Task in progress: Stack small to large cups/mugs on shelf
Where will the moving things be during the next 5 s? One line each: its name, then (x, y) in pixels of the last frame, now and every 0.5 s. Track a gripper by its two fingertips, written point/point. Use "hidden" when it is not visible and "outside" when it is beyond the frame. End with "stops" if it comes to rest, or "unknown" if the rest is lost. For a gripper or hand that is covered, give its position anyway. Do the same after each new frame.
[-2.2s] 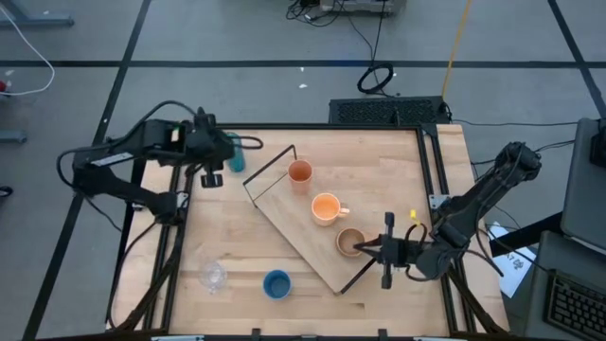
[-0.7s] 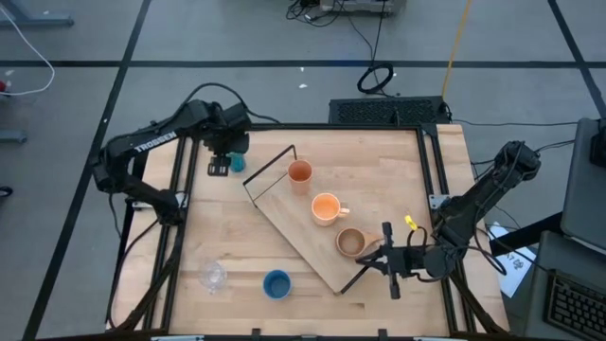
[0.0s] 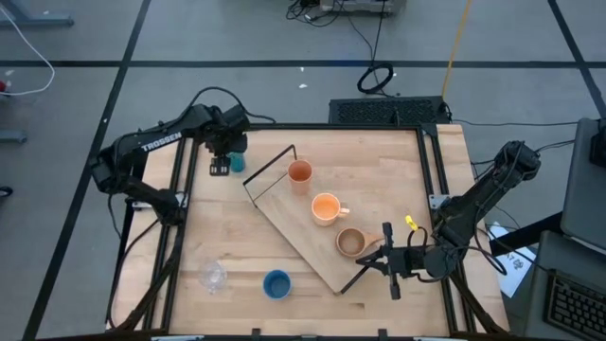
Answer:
teal translucent tumbler: (232, 152) (232, 152) (231, 150) (234, 147) (243, 144) (255, 141) (261, 142) (264, 147) (264, 152) (264, 158) (264, 163)
robot's left gripper: (225, 148)/(225, 162) (227, 153)/(226, 158) (225, 156)/(225, 156) (226, 155)/(226, 156) (233, 152)/(233, 152) (239, 151)/(239, 151) (241, 156)/(241, 156) (240, 159)/(240, 159) (241, 163)/(241, 163) (240, 170)/(240, 171) (240, 179)/(240, 179)

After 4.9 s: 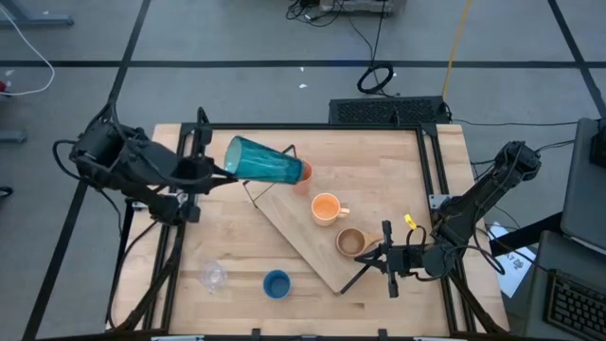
teal translucent tumbler: (263, 162) (270, 168) (276, 175) (282, 181) (283, 187) (284, 193) (281, 195) (276, 199) (272, 195) stops
robot's left gripper: (240, 177)/(240, 178) (241, 181)/(241, 181) (245, 180)/(245, 180) (258, 192)/(258, 192) (255, 205)/(255, 206) (259, 204)/(258, 204) (264, 205)/(264, 205) (259, 209)/(259, 209) (257, 202)/(257, 202) (260, 201)/(260, 201) (265, 195)/(264, 196)

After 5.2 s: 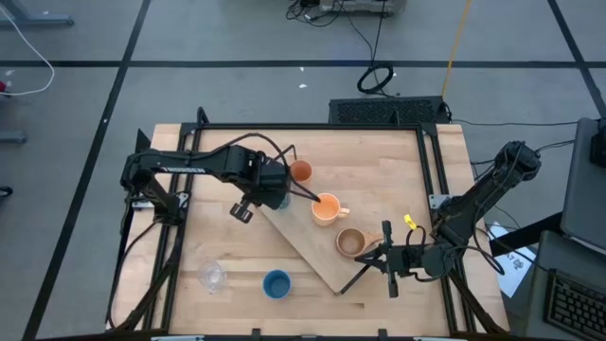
robot's left gripper: (264, 196)/(264, 196) (263, 197)/(262, 198) (267, 195)/(265, 198) (270, 191)/(266, 199) (273, 190)/(268, 201) (274, 187)/(269, 200) (258, 207)/(254, 221) (250, 240)/(245, 254) (255, 255)/(248, 269) (267, 267)/(260, 280) (271, 280)/(264, 293)

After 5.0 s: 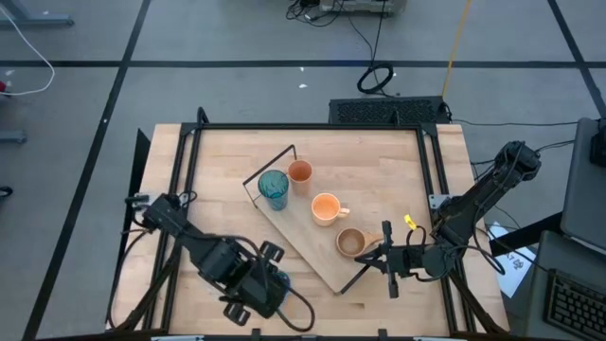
blue cup: (276, 284) (276, 284) (276, 284) (276, 284) (276, 285) (277, 278) (278, 259) (280, 240) (284, 224) (291, 213) (292, 220)
robot's left gripper: (271, 280)/(264, 293) (276, 283)/(270, 296) (275, 290)/(269, 302) (276, 292)/(271, 304) (275, 296)/(274, 297) (271, 298)/(271, 299) (268, 288)/(267, 288) (274, 263)/(274, 263) (275, 238)/(275, 238) (284, 223)/(284, 224) (283, 226)/(283, 226)

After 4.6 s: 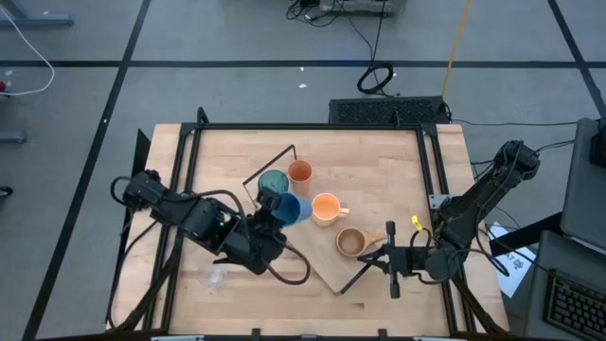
blue cup: (291, 209) (292, 223) (293, 230) (293, 226) (293, 224) stops
robot's left gripper: (284, 222)/(284, 223) (285, 227)/(285, 227) (282, 244)/(282, 244) (281, 234)/(281, 234) (287, 230)/(287, 230) (287, 235)/(287, 235) (289, 232)/(289, 233) (291, 233)/(291, 233) (292, 231)/(291, 232) stops
robot's right gripper: (357, 259)/(357, 259) (353, 251)/(353, 251) (353, 251)/(353, 251) (350, 245)/(350, 245) stops

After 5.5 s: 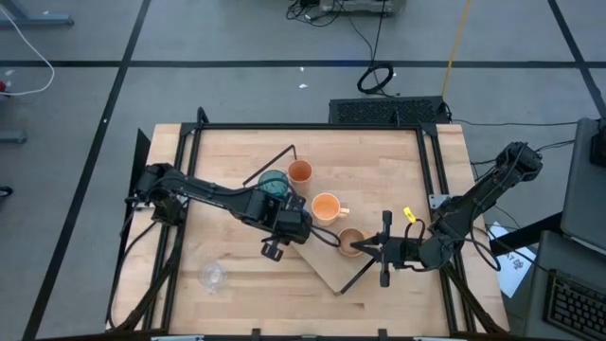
robot's left gripper: (296, 227)/(293, 233) (298, 230)/(294, 239) (301, 225)/(297, 235) (287, 225)/(283, 236) (260, 221)/(257, 232) (232, 239)/(229, 250) (219, 262)/(215, 273) (199, 281)/(199, 287) (194, 281)/(194, 286) (201, 279)/(197, 294) (206, 281)/(202, 293)

